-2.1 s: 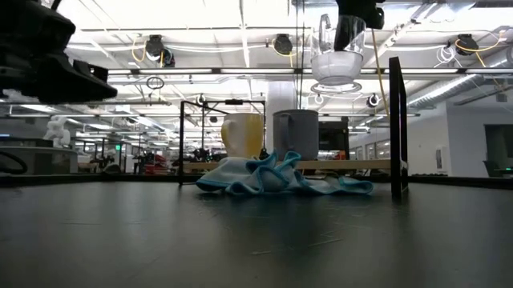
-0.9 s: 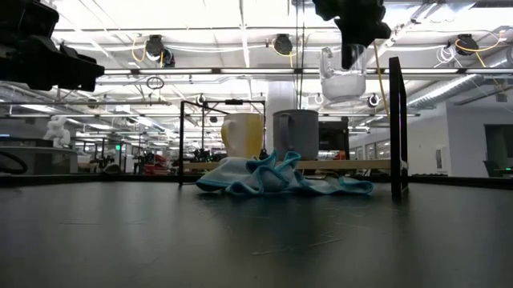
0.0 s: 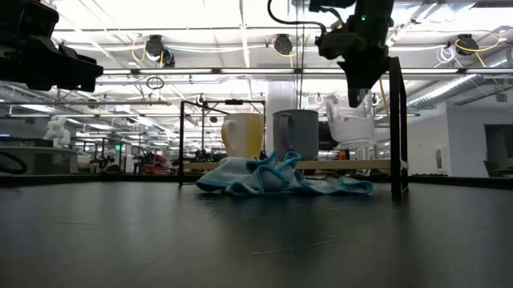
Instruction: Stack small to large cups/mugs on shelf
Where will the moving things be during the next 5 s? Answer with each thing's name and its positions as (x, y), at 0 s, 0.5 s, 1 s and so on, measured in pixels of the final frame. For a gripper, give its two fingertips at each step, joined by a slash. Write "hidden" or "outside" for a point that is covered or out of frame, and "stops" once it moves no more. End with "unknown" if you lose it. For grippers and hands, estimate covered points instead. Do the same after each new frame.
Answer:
clear glass mug: (351, 121) (346, 125) (342, 130) (353, 130) (353, 132) (348, 133) stops
right gripper: (354, 107)/(358, 103) (349, 112)/(353, 108) (345, 119)/(350, 115) (355, 118)/(360, 115) (356, 120)/(360, 117) (351, 123)/(355, 120) (348, 123)/(353, 122) (345, 123)/(352, 124) (339, 96)/(359, 98) (330, 50)/(372, 53) (339, 38)/(379, 54)

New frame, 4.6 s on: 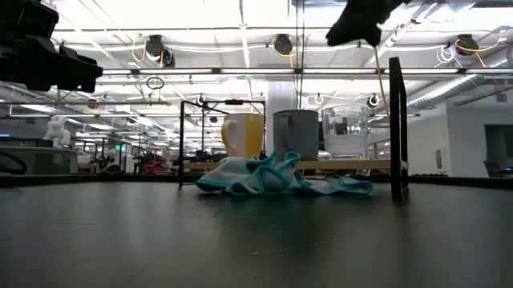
left gripper: (103, 70)/(94, 86) (103, 70)/(95, 72) (105, 69)/(95, 63) (106, 65)/(95, 71) (107, 63)/(95, 77) (107, 70)/(95, 68) (101, 63)/(95, 76) (99, 33)/(96, 63) (99, 18)/(95, 53) (99, 35)/(96, 62) (94, 41)/(96, 66)
right gripper: (328, 41)/(374, 44) (342, 37)/(380, 57) (356, 34)/(386, 68) (369, 32)/(395, 70) (387, 22)/(402, 72) (399, 11)/(408, 67) (404, 2)/(410, 57) (414, 0)/(414, 48) (425, 0)/(422, 36) (426, 0)/(421, 38) (436, 6)/(429, 34)

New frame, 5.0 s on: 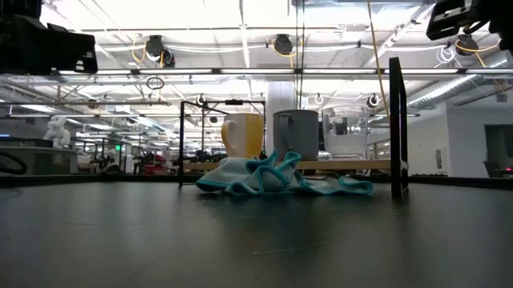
left gripper: (94, 41)/(96, 66) (93, 48)/(96, 71) (92, 53)/(96, 74) (92, 54)/(96, 75) (92, 50)/(96, 73) stops
right gripper: (436, 6)/(429, 34) (434, 23)/(432, 51) (434, 30)/(434, 58) (434, 29)/(433, 57) (436, 26)/(433, 55) (437, 23)/(432, 53) stops

